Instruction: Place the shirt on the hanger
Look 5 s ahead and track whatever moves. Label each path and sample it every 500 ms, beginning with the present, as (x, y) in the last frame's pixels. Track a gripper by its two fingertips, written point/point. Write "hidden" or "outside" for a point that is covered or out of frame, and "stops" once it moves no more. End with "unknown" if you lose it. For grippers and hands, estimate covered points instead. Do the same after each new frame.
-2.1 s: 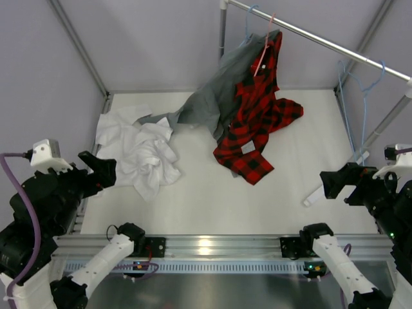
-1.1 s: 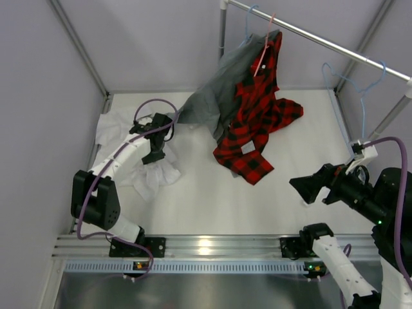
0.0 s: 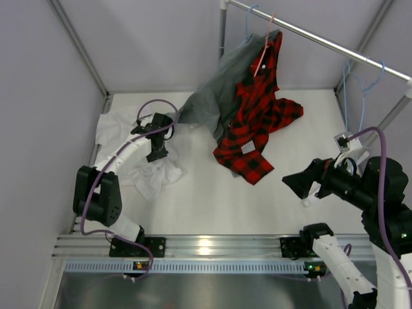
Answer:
white shirt: (138, 152) (172, 154) (190, 196) (191, 199) (192, 197) (200, 184) (205, 201) (207, 208) stops
robot's left gripper: (152, 160)/(158, 158) (173, 136)/(173, 136) (180, 221)/(180, 221) (160, 229)/(174, 222) (152, 189)/(171, 185) (150, 140)/(169, 132) (151, 191)/(165, 183) (176, 182)/(196, 180) (189, 206)/(209, 211) (196, 216)/(205, 217) (203, 207)/(203, 207)
robot's right gripper: (283, 177)/(304, 171) (270, 173)/(285, 169) (250, 200)/(262, 197) (223, 207)/(239, 207) (221, 202)/(222, 202) (229, 171)/(229, 171) (232, 274)/(250, 254) (253, 235)/(271, 233) (242, 217)/(261, 214) (245, 214)/(245, 214) (240, 216)/(255, 212)

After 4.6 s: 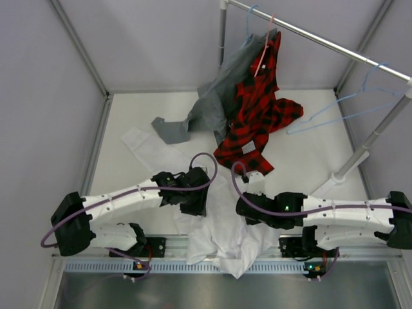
white shirt: (207, 208) (207, 207) (196, 197) (193, 191) (192, 190) (193, 194) (193, 194) (193, 194) (193, 192) (192, 188) (194, 188)
robot's left gripper: (197, 214)/(205, 215) (202, 204)/(202, 204) (184, 184)/(184, 184) (169, 186)/(169, 186) (157, 195)/(157, 195) (144, 197)/(163, 182) (194, 192)/(217, 191) (194, 200)/(211, 200) (206, 192)/(206, 192) (191, 158)/(191, 158) (189, 165)/(189, 165)
robot's right gripper: (246, 213)/(246, 212) (237, 218)/(254, 213) (225, 222)/(240, 217) (236, 208)/(236, 208) (275, 204)/(275, 204) (264, 197)/(285, 199) (252, 201)/(273, 200) (252, 202)/(272, 200) (251, 204)/(271, 200) (230, 194)/(245, 190) (211, 186)/(216, 184)

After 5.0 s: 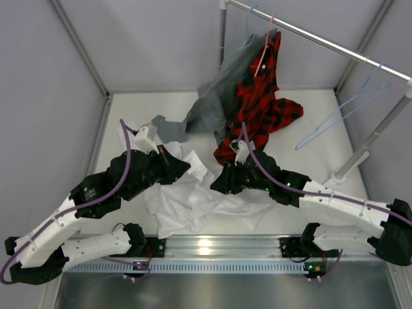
white shirt: (194, 188) (195, 188) (204, 185) (207, 185) (207, 185) (204, 188) stops
robot's left gripper: (189, 164)/(189, 164) (187, 162)/(187, 162) (182, 176)/(200, 179) (214, 173)/(230, 176) (224, 181)/(227, 182) (212, 179)/(212, 179) (207, 191)/(207, 191) (200, 192)/(200, 192) stops
robot's right gripper: (211, 186)/(215, 185) (219, 181)/(219, 181) (255, 153)/(255, 153) (255, 158)/(256, 158) (253, 154)/(254, 154) (247, 143)/(274, 141) (288, 97)/(318, 106) (322, 91)/(354, 102) (328, 129)/(337, 132) (333, 148)/(335, 148) (336, 140)/(337, 140)

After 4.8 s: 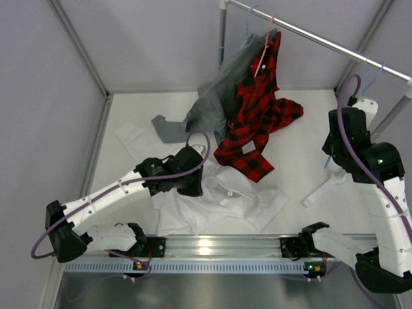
white shirt: (203, 190) (203, 189) (204, 189) (205, 188) (206, 188) (207, 188) (207, 187) (207, 183) (203, 181) (202, 176) (200, 168)
light blue wire hanger: (355, 110) (359, 100) (345, 100) (301, 141) (268, 173) (258, 175) (251, 164) (245, 154) (228, 149) (222, 143) (227, 136)
robot's left gripper: (201, 194)/(201, 194) (200, 191)/(201, 191) (200, 182)/(200, 182) (193, 167)/(193, 167) (196, 168)/(196, 168) (204, 171)/(204, 171) (223, 170)/(223, 170) (234, 158)/(234, 158) (223, 151)/(223, 152) (214, 147)/(226, 157) (183, 103)/(207, 124)
robot's right gripper: (334, 142)/(337, 143) (342, 132)/(342, 132) (339, 120)/(340, 120) (320, 145)/(321, 145) (294, 207)/(294, 207) (279, 203)/(279, 203) (266, 184)/(266, 184) (258, 173)/(258, 173) (236, 180)/(236, 180) (230, 163)/(230, 163) (234, 157)/(234, 156)

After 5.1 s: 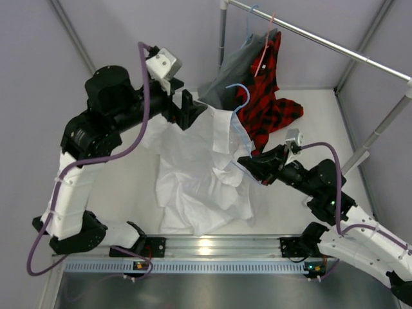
white shirt: (200, 165) (205, 170) (209, 176) (207, 178) (204, 179) (202, 179) (194, 180) (195, 179) (198, 180) (205, 185) (209, 186)
light blue wire hanger: (229, 134) (234, 140) (237, 148) (232, 153) (228, 154) (223, 151) (211, 137) (209, 134) (211, 136) (212, 149) (213, 155)
robot's left gripper: (185, 85)/(207, 106) (221, 106)/(226, 132) (215, 117)/(217, 145) (215, 119)/(215, 150) (224, 145)/(223, 149) (222, 139)/(222, 140) (201, 133)/(202, 134) (204, 127)/(205, 128) (205, 128)/(205, 129) (204, 151)/(204, 152) (201, 155)/(201, 156)
robot's right gripper: (239, 158)/(239, 157) (251, 164)/(251, 164) (255, 168)/(256, 168) (254, 172)/(254, 171) (253, 171)/(253, 171) (257, 172)/(265, 148) (261, 164)/(265, 169) (232, 174)/(237, 179) (233, 169)/(234, 169) (267, 147)/(267, 147) (275, 143)/(275, 144)

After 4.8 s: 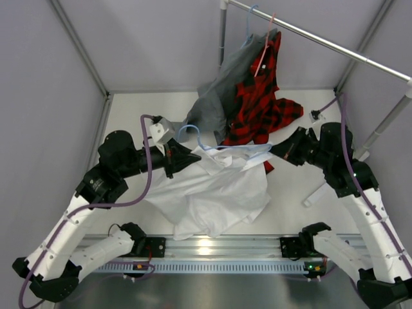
white shirt: (207, 187) (213, 183) (217, 182) (223, 187) (231, 200) (237, 206) (238, 202) (244, 197) (245, 193) (243, 192) (244, 200)
light blue wire hanger: (210, 156) (219, 151) (231, 146) (243, 153) (253, 174) (262, 183) (268, 179) (270, 169) (271, 165) (268, 159) (272, 165)
robot's left gripper: (200, 155)/(200, 156) (218, 164)/(218, 165) (228, 143)/(229, 143) (236, 144)/(236, 144) (250, 173)/(250, 173) (253, 184)/(252, 185) (204, 117)/(224, 137) (193, 152)/(214, 162) (193, 145)/(193, 145) (186, 146)/(201, 143) (204, 99)/(223, 120)
robot's right gripper: (271, 148)/(272, 149) (281, 137)/(281, 137) (256, 172)/(257, 172) (284, 173)/(297, 169) (263, 168)/(274, 152) (251, 162)/(251, 161) (274, 148)/(274, 148) (282, 137)/(283, 137) (293, 141)/(293, 141) (288, 137)/(288, 136) (293, 139)/(293, 139)

